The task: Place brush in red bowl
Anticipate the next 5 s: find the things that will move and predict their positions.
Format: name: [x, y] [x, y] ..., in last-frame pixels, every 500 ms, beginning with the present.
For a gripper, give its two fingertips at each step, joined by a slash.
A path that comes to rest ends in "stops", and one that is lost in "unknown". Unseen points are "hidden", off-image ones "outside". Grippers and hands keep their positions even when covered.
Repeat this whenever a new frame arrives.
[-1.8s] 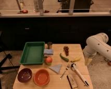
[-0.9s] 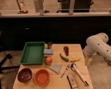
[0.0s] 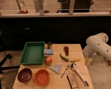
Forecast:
robot's right gripper: [85, 63]/[81, 51] [85, 63]/[81, 51] [85, 63]/[81, 51] [85, 63]/[81, 51] [85, 63]/[81, 51] [85, 63]/[81, 51] [85, 63]/[81, 51] [85, 64]/[82, 52] [83, 68]/[82, 56] [81, 70]/[81, 58] [81, 70]/[81, 58]

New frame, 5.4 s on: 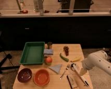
white dish brush with black bristles: [79, 74] [79, 74] [79, 74] [79, 74] [79, 74] [79, 74] [80, 75] [81, 74] [81, 71] [76, 70] [72, 69]
robot's right gripper: [79, 73]/[80, 61] [79, 74]/[79, 62] [80, 75]/[80, 63] [79, 76]/[80, 65] [78, 78]/[79, 66] [78, 78]/[79, 67] [78, 75]/[78, 70] [79, 73]/[79, 72] [79, 69]/[79, 69] [75, 68]/[74, 67] [70, 68]/[70, 67]

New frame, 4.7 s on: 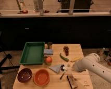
white dish brush with black bristles: [73, 69] [71, 69] [71, 69] [62, 68] [53, 69] [49, 72] [46, 74] [44, 75] [43, 75] [40, 76] [39, 77]
robot's right gripper: [72, 68]/[71, 67] [70, 68]/[69, 67] [70, 68]/[69, 67] [61, 67]/[61, 66] [53, 69]/[52, 68] [48, 72]/[48, 71] [45, 74]/[45, 74] [44, 75]/[43, 74] [44, 75]/[43, 74] [39, 76]/[39, 75] [39, 77]/[38, 76]

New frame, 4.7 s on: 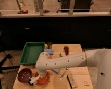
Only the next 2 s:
white dish brush with black bristles: [39, 76] [39, 77] [39, 77] [40, 77] [41, 78]
robot's right gripper: [39, 76]/[38, 76] [39, 77]/[39, 77] [40, 78]/[38, 77] [42, 81]/[36, 74] [43, 82]/[35, 72]

